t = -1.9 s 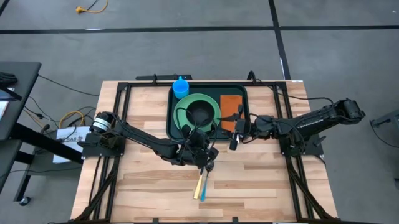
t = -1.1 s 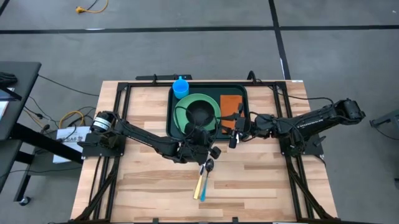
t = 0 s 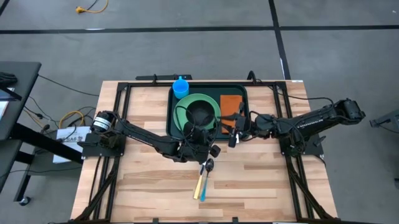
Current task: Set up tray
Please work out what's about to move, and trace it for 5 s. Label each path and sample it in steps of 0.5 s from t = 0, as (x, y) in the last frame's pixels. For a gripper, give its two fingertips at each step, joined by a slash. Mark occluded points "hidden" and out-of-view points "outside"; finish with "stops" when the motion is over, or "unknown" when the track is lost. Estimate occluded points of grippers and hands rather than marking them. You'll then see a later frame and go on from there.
fork with blue handle: (211, 130) (211, 130) (212, 130) (217, 131) (228, 130) (234, 123) (234, 116) stops
robot's left gripper: (214, 129)/(214, 129) (214, 129)/(215, 129) (213, 127)/(216, 130) (212, 130)/(217, 134) (213, 135)/(218, 140) (230, 153)/(231, 160) (227, 156)/(227, 164) (196, 159)/(193, 166) stops
robot's right gripper: (216, 121)/(217, 118) (216, 120)/(216, 119) (216, 119)/(216, 119) (223, 117)/(223, 117) (233, 113)/(233, 113) (236, 103)/(236, 103) (234, 95)/(234, 95) (234, 92)/(234, 92) (230, 92)/(230, 92) (231, 96)/(231, 96) (231, 96)/(231, 96)

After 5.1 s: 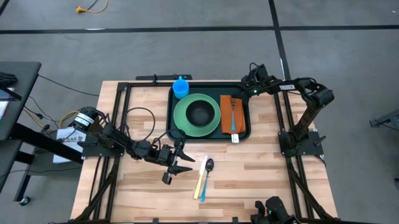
robot's left gripper: (195, 162)/(193, 169) (195, 162)/(193, 169) (195, 162)/(193, 169) (195, 162)/(193, 169) (195, 162)/(193, 169) (195, 162)/(193, 169) (196, 162)/(194, 169) (201, 160)/(200, 167) (211, 158)/(212, 164) (209, 161)/(210, 167) (200, 164)/(200, 170)
robot's right gripper: (231, 96)/(231, 96) (231, 97)/(231, 97) (230, 97)/(230, 97) (230, 97)/(230, 97) (230, 98)/(231, 97) (230, 98)/(231, 97) (230, 95)/(231, 95) (226, 97)/(226, 95) (230, 122)/(229, 120) (231, 144)/(231, 142) (226, 153)/(226, 151)

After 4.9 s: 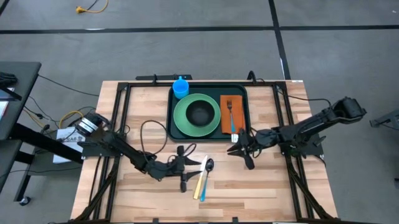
robot's left gripper: (203, 164)/(203, 170) (179, 146)/(180, 152) (173, 144)/(173, 151) (172, 148)/(172, 154) stops
robot's right gripper: (228, 154)/(227, 151) (221, 146)/(220, 144) (215, 149)/(215, 147) (213, 157)/(213, 155) (214, 160)/(215, 158) (212, 162)/(213, 160) (212, 163)/(213, 159) (212, 162)/(213, 157) (211, 162)/(212, 157) stops

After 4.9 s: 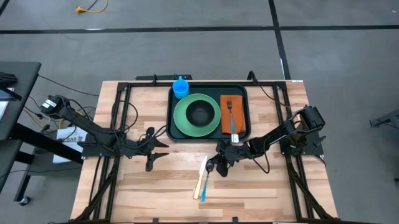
spoon with blue handle: (206, 180) (208, 181) (209, 182) (211, 179) (214, 168) (221, 155) (226, 138) (230, 122) (226, 121) (224, 117) (224, 116)
robot's right gripper: (211, 162)/(211, 160) (211, 161)/(211, 161) (211, 162)/(211, 162) (211, 159)/(211, 159) (217, 148)/(217, 148) (224, 135)/(224, 135) (228, 118)/(228, 118) (234, 103)/(234, 103) (228, 101)/(228, 101) (224, 99)/(224, 99) (224, 99)/(224, 99)

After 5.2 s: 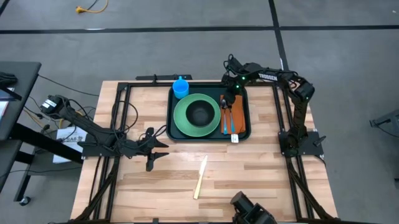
robot's left gripper: (169, 147)/(170, 153) (169, 147)/(170, 153) (169, 147)/(170, 153) (169, 147)/(170, 153) (170, 147)/(170, 153) (170, 146)/(171, 151) (170, 138)/(171, 143) (183, 146)/(185, 151) (200, 158)/(203, 163) (204, 174)/(209, 179) (199, 174)/(203, 178)
robot's right gripper: (224, 98)/(224, 98) (224, 98)/(224, 98) (224, 99)/(224, 97) (226, 93)/(226, 92) (220, 123)/(220, 121) (216, 154)/(216, 152) (219, 155)/(219, 153) (224, 167)/(224, 165) (235, 178)/(235, 176) (238, 177)/(239, 174) (239, 173)/(239, 171)

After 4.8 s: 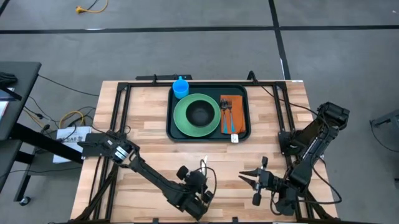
knife with yellow handle: (201, 177) (201, 177) (201, 177) (201, 177) (201, 177) (201, 177) (206, 174) (210, 170) (213, 166) stops
robot's left gripper: (203, 174)/(207, 179) (201, 173)/(205, 177) (201, 174)/(205, 178) (199, 175)/(203, 178) (200, 176)/(203, 178) (201, 175)/(202, 177) (207, 176)/(208, 177) (215, 169)/(216, 170) (215, 162)/(216, 164) (213, 165)/(214, 167) (213, 166)/(214, 167)
robot's right gripper: (239, 176)/(240, 173) (239, 174)/(239, 171) (238, 175)/(239, 172) (238, 177)/(239, 174) (238, 176)/(239, 174) (238, 176)/(239, 174) (239, 177)/(240, 175) (242, 179)/(242, 176) (239, 174)/(239, 172) (236, 170)/(237, 168) (234, 161)/(235, 158)

